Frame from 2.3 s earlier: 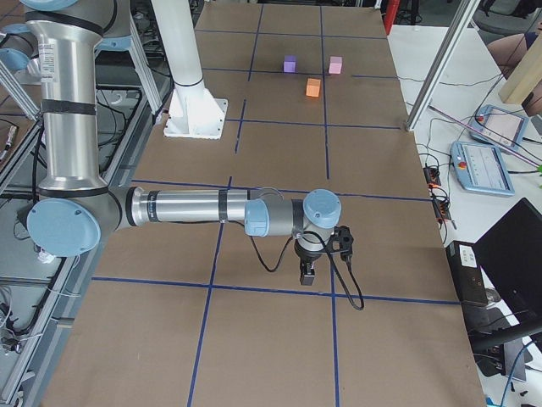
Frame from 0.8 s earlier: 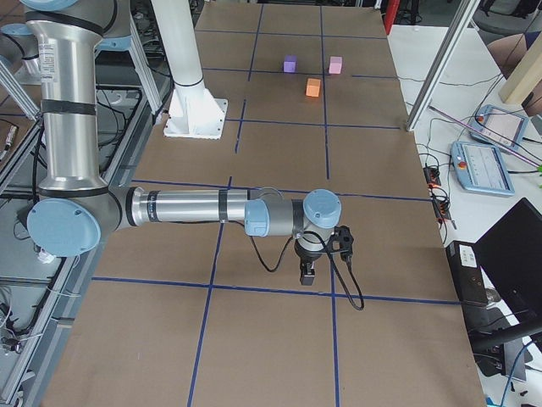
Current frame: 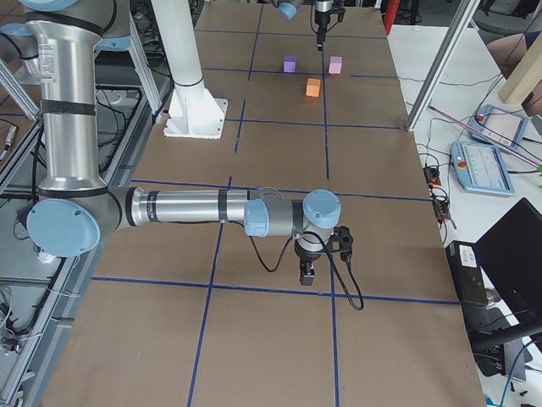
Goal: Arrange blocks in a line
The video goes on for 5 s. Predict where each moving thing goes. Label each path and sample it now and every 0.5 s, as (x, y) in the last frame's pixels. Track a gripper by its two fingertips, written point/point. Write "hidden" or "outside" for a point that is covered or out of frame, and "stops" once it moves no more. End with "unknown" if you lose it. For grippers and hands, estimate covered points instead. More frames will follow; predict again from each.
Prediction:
orange block: (313, 87) (313, 87) (313, 87) (313, 87) (313, 87) (316, 76) (319, 63) (319, 53) (315, 48) (315, 55) (315, 62)
robot's left gripper: (316, 57)/(312, 65) (311, 71)/(307, 80) (309, 78)/(306, 87) (308, 82)/(305, 91) (308, 85)/(306, 93) (309, 88)/(307, 94) (314, 71)/(314, 76) (313, 50)/(313, 55) (309, 48)/(309, 53) (310, 56)/(310, 61) (309, 63)/(309, 68)

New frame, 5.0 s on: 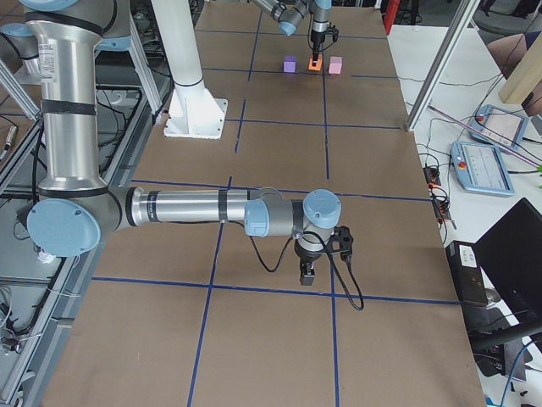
robot's left gripper: (309, 63)/(309, 68) (308, 64)/(308, 69) (307, 64)/(307, 69) (307, 64)/(307, 69) (307, 64)/(307, 70) (308, 60)/(308, 68) (314, 40)/(314, 47) (318, 24)/(317, 32) outside/(318, 4) outside outside

